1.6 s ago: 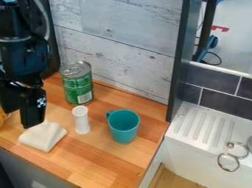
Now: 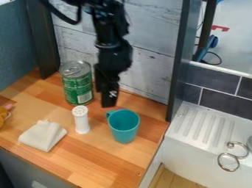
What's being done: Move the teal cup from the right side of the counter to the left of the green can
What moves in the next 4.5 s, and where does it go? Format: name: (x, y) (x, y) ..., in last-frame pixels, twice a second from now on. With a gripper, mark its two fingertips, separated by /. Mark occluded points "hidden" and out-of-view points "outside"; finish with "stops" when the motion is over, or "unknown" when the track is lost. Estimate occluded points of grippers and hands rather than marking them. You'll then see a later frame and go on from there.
teal cup: (123, 126) (123, 126) (123, 126) (124, 127) (124, 129) (79, 86) (42, 62) (23, 69) (29, 85) (31, 93)
black robot gripper: (109, 106)/(100, 92) (120, 118)/(112, 104) (126, 125)/(119, 113) (123, 124)/(119, 118) (121, 124)/(119, 120) (76, 83)/(74, 79) (39, 60)/(36, 57) (19, 68)/(16, 65) (26, 84)/(24, 81) (28, 92)/(25, 89)

